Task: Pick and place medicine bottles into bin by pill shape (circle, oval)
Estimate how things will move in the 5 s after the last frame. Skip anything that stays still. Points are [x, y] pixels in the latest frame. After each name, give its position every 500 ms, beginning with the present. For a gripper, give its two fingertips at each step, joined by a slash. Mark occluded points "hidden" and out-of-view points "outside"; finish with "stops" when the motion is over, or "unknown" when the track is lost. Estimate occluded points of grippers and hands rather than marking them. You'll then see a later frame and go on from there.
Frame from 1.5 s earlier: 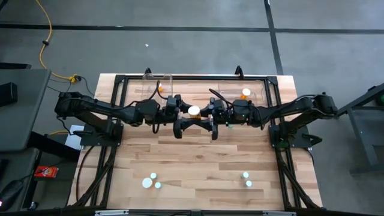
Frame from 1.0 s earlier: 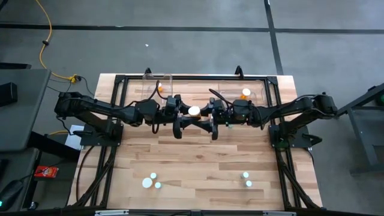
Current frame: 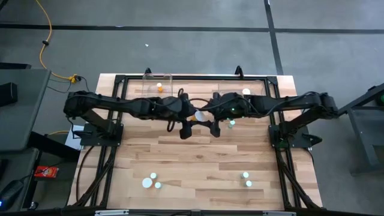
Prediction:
orange pill bottle with white cap: [197, 117] [197, 117] [196, 117] [217, 109] [239, 98] hidden [236, 95] stops
robot's left gripper: [201, 115]/[202, 122] [201, 114]/[202, 122] [201, 114]/[202, 122] [191, 108]/[191, 120] [167, 95]/[169, 106] [163, 92]/[165, 102] [163, 92]/[166, 102] [163, 92]/[166, 102] [163, 92]/[166, 102] [164, 97]/[165, 107] [164, 98]/[165, 109]
robot's right gripper: [198, 123]/[199, 111] [197, 122]/[198, 112] [198, 120]/[199, 113] [210, 117]/[211, 109] [236, 100]/[240, 94] [234, 89]/[240, 87] [232, 93]/[238, 92] [232, 92]/[239, 91] [230, 91]/[240, 89] [224, 94]/[232, 90] [219, 113]/[221, 102]

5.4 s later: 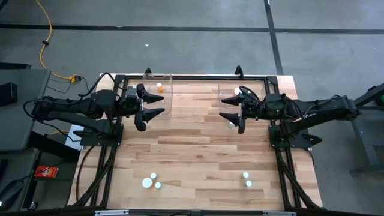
robot's left gripper: [164, 98]/[165, 109] [166, 102]/[166, 112] [166, 146]/[162, 157] [161, 172]/[155, 182] [161, 178]/[156, 189] [161, 179]/[157, 191] [160, 180]/[157, 191] [159, 181]/[157, 190] [159, 179]/[157, 188] [159, 181]/[158, 185] [171, 145]/[171, 150]

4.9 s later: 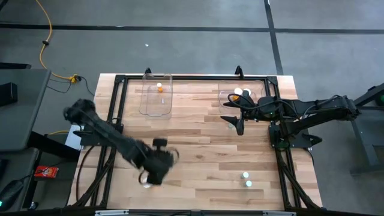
small teal vial: hidden [181, 113] [188, 113] [187, 110] [165, 86] hidden hidden hidden hidden [161, 97] [161, 97]
robot's left gripper: [168, 160]/[167, 165] [177, 111]/[178, 116] [186, 110]/[187, 115] [186, 109]/[187, 115] [161, 83]/[163, 87] [157, 92]/[158, 95] [159, 94]/[160, 97] [160, 92]/[161, 98] [162, 75]/[166, 82] [161, 92]/[162, 100] [161, 99]/[161, 107]
robot's right gripper: [221, 117]/[223, 105] [218, 122]/[219, 110] [210, 126]/[210, 113] [210, 125]/[211, 113] [210, 123]/[211, 111] stops

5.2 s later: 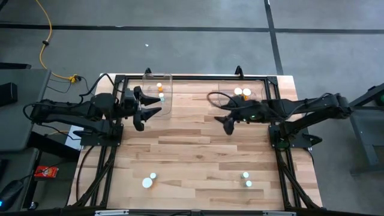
small vial with mint cap: hidden hidden hidden hidden hidden hidden [202, 119] [202, 125] [201, 125] [200, 124] [190, 115]
robot's left gripper: [161, 100]/[161, 108] [161, 100]/[162, 108] [161, 100]/[162, 108] [161, 100]/[162, 108] [161, 100]/[162, 108] [172, 110]/[173, 118] [191, 117]/[193, 129] [202, 119]/[203, 132] [202, 122]/[203, 130] [202, 125]/[202, 128] [195, 119]/[196, 123]
robot's right gripper: [215, 117]/[220, 108] [231, 123]/[240, 118] [228, 123]/[237, 121] [228, 124]/[234, 122] [227, 123]/[230, 122] [208, 115]/[210, 112] [201, 121]/[203, 117] [201, 128]/[202, 124] [199, 127]/[200, 123] [199, 126]/[200, 122] [199, 121]/[201, 112]

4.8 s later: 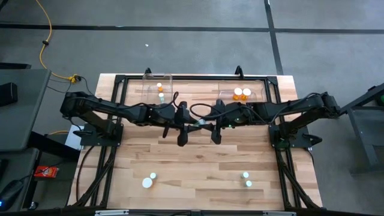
small vial with mint cap: [200, 124] [175, 103] [161, 100] hidden hidden hidden hidden hidden [158, 102] stops
robot's left gripper: [201, 124]/[201, 127] [180, 103]/[181, 106] [164, 101]/[164, 105] [164, 106]/[164, 109] [159, 84]/[161, 87] [155, 95]/[158, 96] [155, 101]/[158, 103] [155, 101]/[160, 104] [152, 89]/[157, 91] [158, 92]/[160, 98] [162, 105]/[162, 112]
robot's right gripper: [199, 126]/[200, 120] [198, 112]/[202, 98] [196, 120]/[199, 108] [198, 124]/[199, 112] stops

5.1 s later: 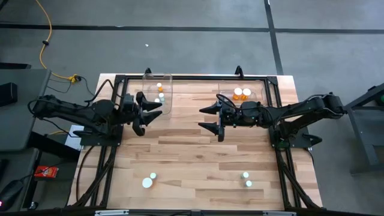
clear vial with mint cap: [248, 184] [248, 184] [248, 184] hidden hidden hidden hidden [220, 143] [194, 121] [192, 115] [194, 110]
robot's left gripper: [162, 105]/[162, 112] [162, 106]/[162, 113] [162, 106]/[162, 113] [162, 106]/[162, 113] [162, 106]/[162, 113] [162, 106]/[162, 113] [162, 106]/[162, 113] [162, 106]/[162, 113] [165, 112]/[165, 120] stops
robot's right gripper: [198, 123]/[199, 111] [208, 132]/[212, 121] [239, 161]/[249, 155] [243, 185]/[254, 181] [244, 186]/[254, 182] [247, 185]/[252, 183] [248, 185]/[251, 182] [221, 146]/[222, 142] [197, 120]/[196, 117] [197, 120]/[197, 117] [213, 98]/[215, 94]

